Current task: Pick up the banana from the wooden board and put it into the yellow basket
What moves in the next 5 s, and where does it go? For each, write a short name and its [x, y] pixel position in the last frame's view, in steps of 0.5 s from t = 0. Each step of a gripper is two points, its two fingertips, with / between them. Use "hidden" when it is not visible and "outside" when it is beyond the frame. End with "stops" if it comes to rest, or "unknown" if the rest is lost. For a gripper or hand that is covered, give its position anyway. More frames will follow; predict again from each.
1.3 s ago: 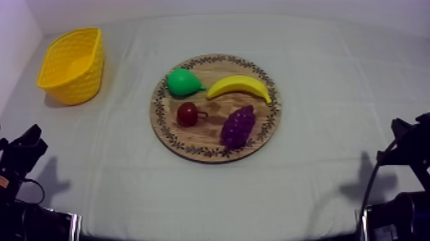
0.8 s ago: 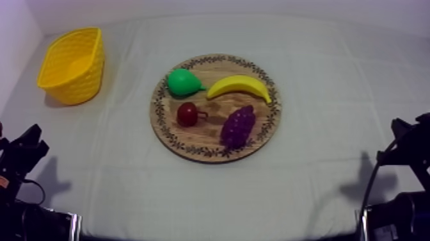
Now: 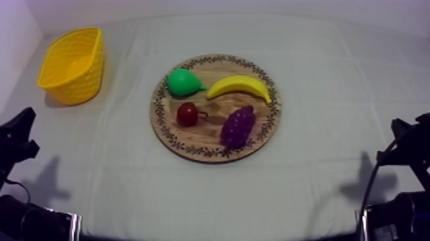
robot's left gripper: [33, 112]/[33, 112] [25, 56]/[25, 56] outside outside [213, 20]/[213, 20] [227, 29]/[231, 42] [223, 24]/[237, 68] [230, 40]/[244, 80] [236, 63]/[247, 98] [236, 68]/[246, 96] [237, 77]/[242, 90]

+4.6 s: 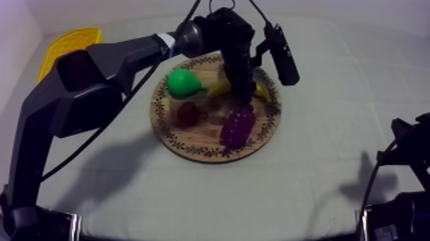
yellow toy banana: [239, 88] [236, 75] [196, 36] [107, 6] [61, 2] [51, 19] [63, 49] [74, 68] stops
robot's left gripper: [237, 70]/[245, 95] [236, 74]/[241, 87] [194, 22]/[203, 33] outside outside [46, 25]/[58, 26] [39, 28]/[56, 30] [30, 17]/[45, 16] [16, 26]/[19, 25] [9, 86]/[9, 86] [33, 118]/[33, 118]

